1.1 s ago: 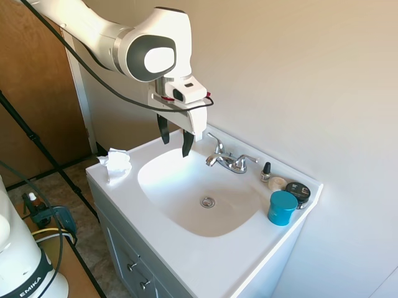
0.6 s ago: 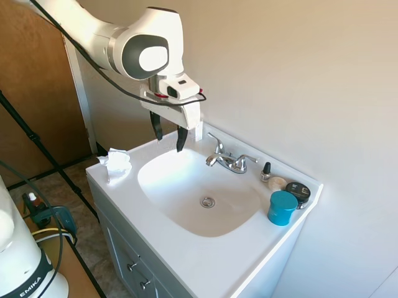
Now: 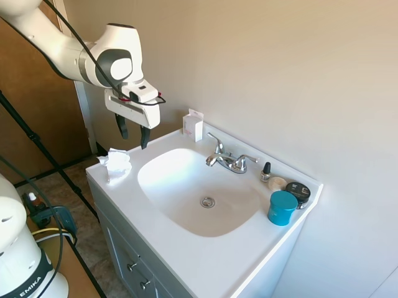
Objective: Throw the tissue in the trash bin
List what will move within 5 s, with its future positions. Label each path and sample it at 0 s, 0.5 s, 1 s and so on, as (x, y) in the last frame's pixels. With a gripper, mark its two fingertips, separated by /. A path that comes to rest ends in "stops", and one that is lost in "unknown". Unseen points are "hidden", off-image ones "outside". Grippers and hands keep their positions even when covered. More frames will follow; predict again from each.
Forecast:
crumpled white tissue: (116, 164) (115, 165) (115, 166) (115, 166) (114, 165) (111, 155) (109, 145) (113, 137) (120, 143) (118, 145) hidden
robot gripper: (126, 138)/(143, 148) (114, 151)/(131, 160) (111, 155)/(127, 164) (115, 157)/(126, 165) (118, 160)/(123, 164) (117, 149)/(121, 152) (116, 138)/(118, 140) (119, 131)/(120, 132) (126, 138)/(127, 139) (123, 142)/(127, 143) (122, 143)/(129, 145)

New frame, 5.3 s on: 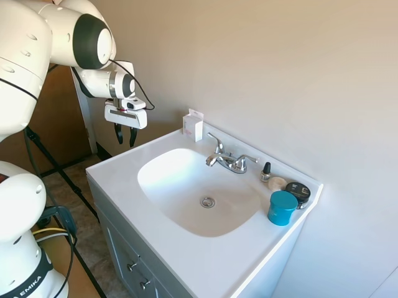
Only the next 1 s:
robot gripper: (121, 143)/(131, 147) (121, 124)/(136, 129) (129, 122)/(144, 129)

